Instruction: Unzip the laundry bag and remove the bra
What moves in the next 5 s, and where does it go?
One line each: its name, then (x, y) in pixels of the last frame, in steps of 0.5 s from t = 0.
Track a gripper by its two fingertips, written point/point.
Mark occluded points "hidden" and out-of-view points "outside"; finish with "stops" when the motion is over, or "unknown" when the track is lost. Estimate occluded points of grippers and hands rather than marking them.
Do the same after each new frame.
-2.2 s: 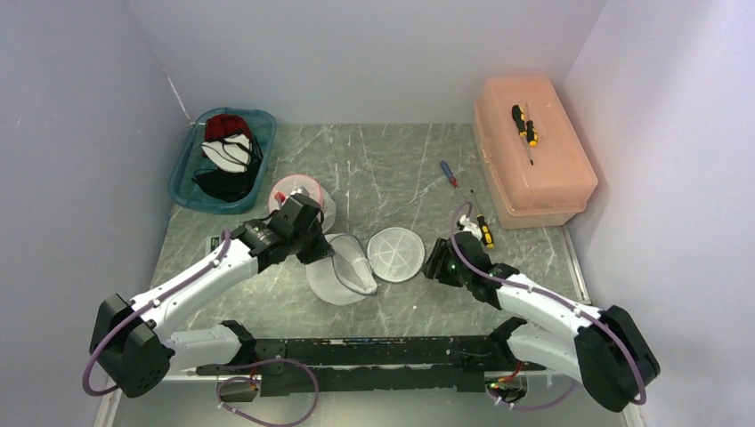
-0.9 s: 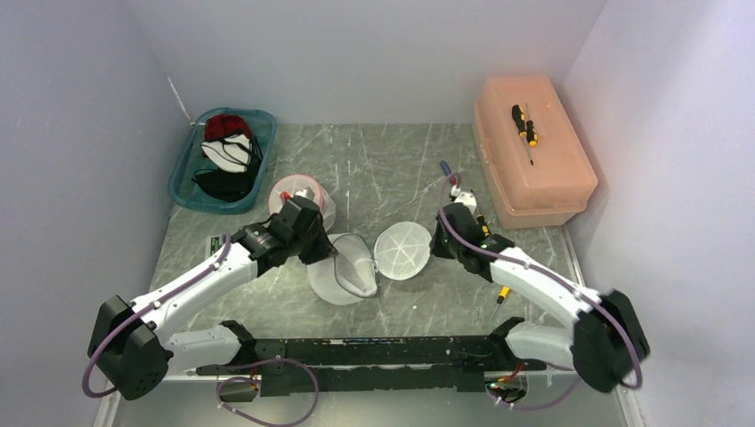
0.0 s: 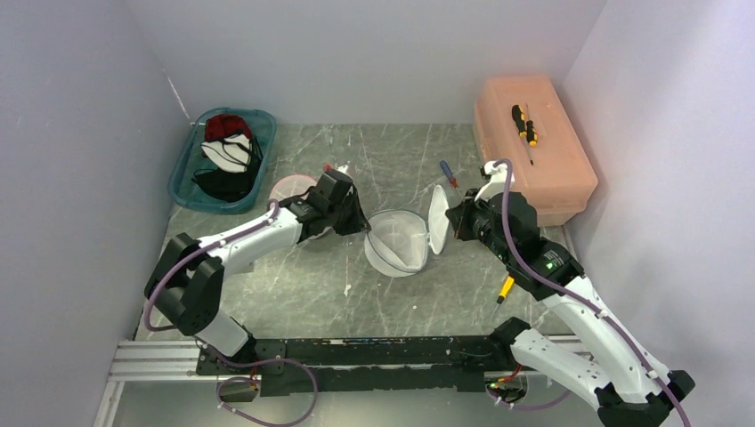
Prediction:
robot's left gripper: (370, 228)/(370, 228) (362, 215)/(389, 209) (388, 214)/(413, 206) (404, 223)/(427, 215) (419, 225)/(419, 225) (397, 235)/(397, 235) (388, 228)/(388, 228) (389, 220)/(389, 220) (386, 221)/(386, 221) (378, 223)/(378, 223) (381, 219)/(381, 219)
robot's right gripper: (449, 211)/(449, 211) (434, 223)/(435, 223) (425, 230)/(426, 230) (419, 232)/(420, 232) (411, 237)/(418, 234) (411, 233)/(437, 226) (420, 245)/(439, 251) (413, 239)/(426, 248) (414, 242)/(414, 242) (426, 239)/(426, 239) (427, 239)/(427, 239)

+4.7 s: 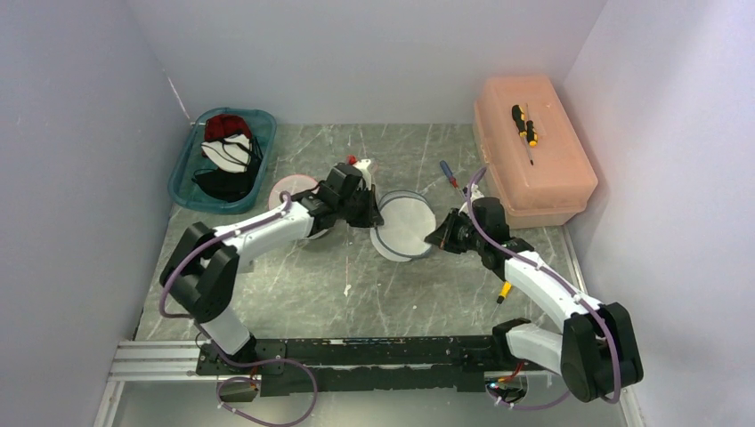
white mesh laundry bag with grey trim: (403, 225) (405, 223) (406, 230) (405, 233) (405, 235) (406, 243) (403, 256) stops
robot's left gripper: (381, 221)/(381, 221) (382, 218)/(382, 218) (365, 181)/(388, 188) (387, 204)/(402, 221) (388, 210)/(388, 210) (383, 230)/(383, 230) (373, 244)/(373, 244) (370, 246)/(370, 246) (368, 246)/(372, 245) (369, 229)/(382, 228) (391, 256)/(397, 256)
robot's right gripper: (428, 239)/(429, 239) (427, 239)/(427, 239) (432, 246)/(433, 246) (431, 249)/(432, 250) (429, 250)/(430, 250) (425, 241)/(426, 241) (424, 249)/(424, 249) (425, 248)/(425, 248) (428, 255)/(429, 255) stops

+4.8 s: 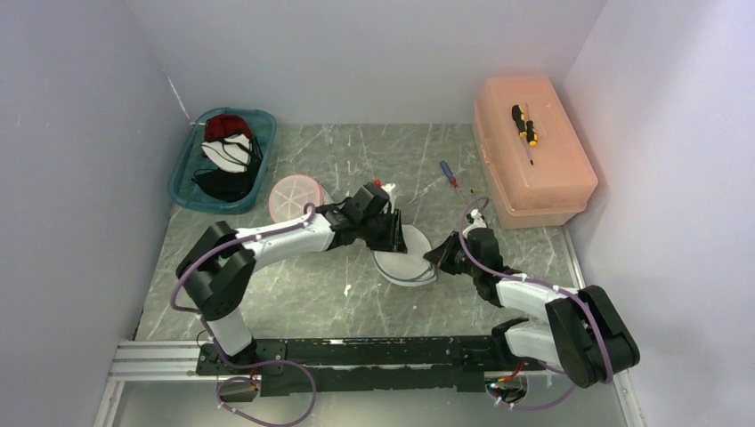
white mesh laundry bag with grey trim: (405, 255) (402, 256) (400, 257) (404, 258) (404, 257) (402, 257) (401, 257) (405, 238) (395, 181) (384, 113) (391, 128)
robot's left gripper: (399, 249)/(406, 250) (388, 257)/(395, 257) (387, 260)/(393, 260) (391, 260)/(398, 260) (390, 260)/(399, 260) (388, 261)/(397, 262) (392, 263)/(401, 264) (386, 256)/(398, 257) (338, 222)/(353, 223) (324, 230)/(341, 232) (331, 230)/(349, 233)
robot's right gripper: (426, 256)/(426, 256) (419, 250)/(434, 254) (410, 249)/(414, 250) (417, 270)/(420, 271) (418, 256)/(434, 261) (421, 261)/(440, 269) (420, 267)/(428, 271) (426, 258)/(427, 258) (420, 199)/(420, 199) (405, 121)/(405, 122) (409, 141)/(409, 142)

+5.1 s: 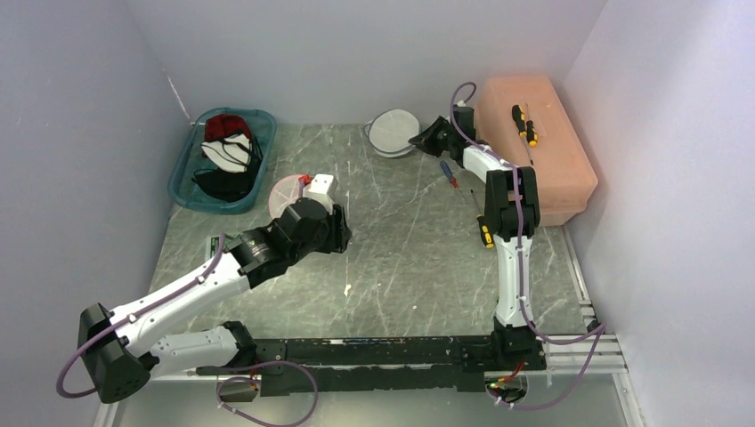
white mesh laundry bag with pink trim: (302, 206) (302, 206) (302, 206) (302, 206) (302, 206) (302, 206) (306, 207) (311, 211) (355, 219) (366, 227) (373, 232)
robot's left gripper: (334, 230)/(350, 233) (338, 232)/(354, 234) (338, 236)/(354, 237) (307, 232)/(335, 232) (264, 240)/(294, 233) (267, 253)/(296, 246) (277, 263)/(305, 257) (289, 270)/(315, 262) (320, 271)/(342, 263) (347, 256)/(362, 245) (354, 254)/(366, 242)
robot's right gripper: (410, 143)/(411, 144) (413, 152)/(420, 159) (413, 134)/(430, 150) (340, 174)/(364, 175) (316, 226)/(334, 225) (302, 194)/(320, 193) (312, 203)/(330, 203) (333, 208)/(334, 208) (383, 222)/(383, 222) (399, 237)/(399, 237) (400, 237)/(400, 237)

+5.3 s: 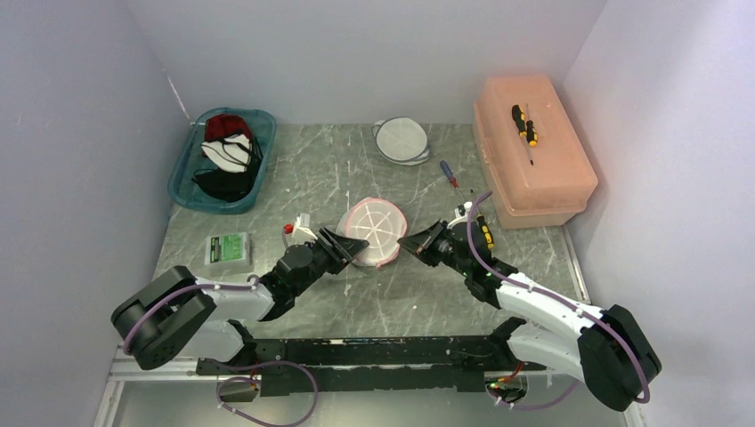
robot's left gripper: (361, 248)/(367, 242) (367, 240)/(367, 240) (376, 220)/(376, 220) (374, 220)/(374, 220) (370, 213)/(370, 213) stops
robot's right gripper: (400, 241)/(400, 241) (400, 240)/(411, 248) (398, 252)/(411, 247) (387, 255)/(395, 251) (382, 249)/(390, 247) (378, 243)/(384, 241) (377, 239)/(380, 238) (377, 240)/(379, 239) (378, 242)/(379, 242) stops

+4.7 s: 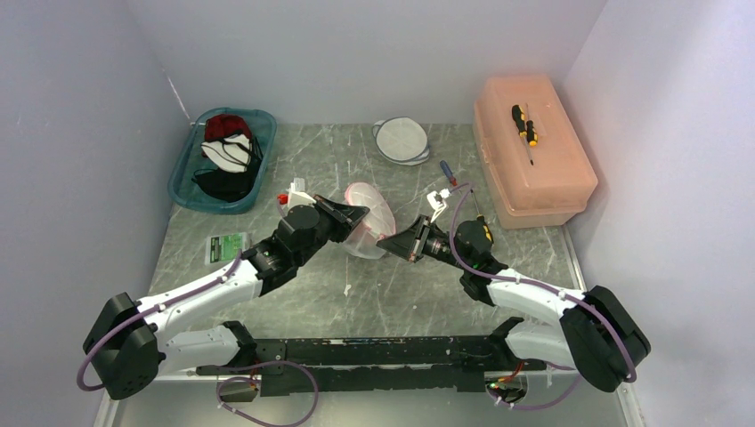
white mesh laundry bag with pink trim: (368, 221) (373, 225) (392, 232) (393, 234) (388, 239) (385, 241) (384, 243) (384, 242) (387, 236) (388, 241) (388, 245)
robot's left gripper: (367, 208)/(367, 208) (372, 215)/(372, 215) (391, 220)/(391, 220) (390, 224)/(394, 223) (360, 235)/(379, 226) (370, 273)/(390, 257) (374, 268)/(383, 260) (377, 255)/(377, 255) (369, 245)/(369, 245) (390, 219)/(390, 219) (352, 237)/(374, 230)
robot's right gripper: (378, 242)/(378, 242) (396, 247)/(396, 247) (420, 257)/(421, 256) (415, 266)/(416, 266) (412, 264)/(413, 264) (400, 269)/(401, 269) (391, 276)/(391, 276) (394, 272)/(394, 272) (406, 267)/(407, 267) (401, 263)/(401, 263) (396, 271)/(396, 270)

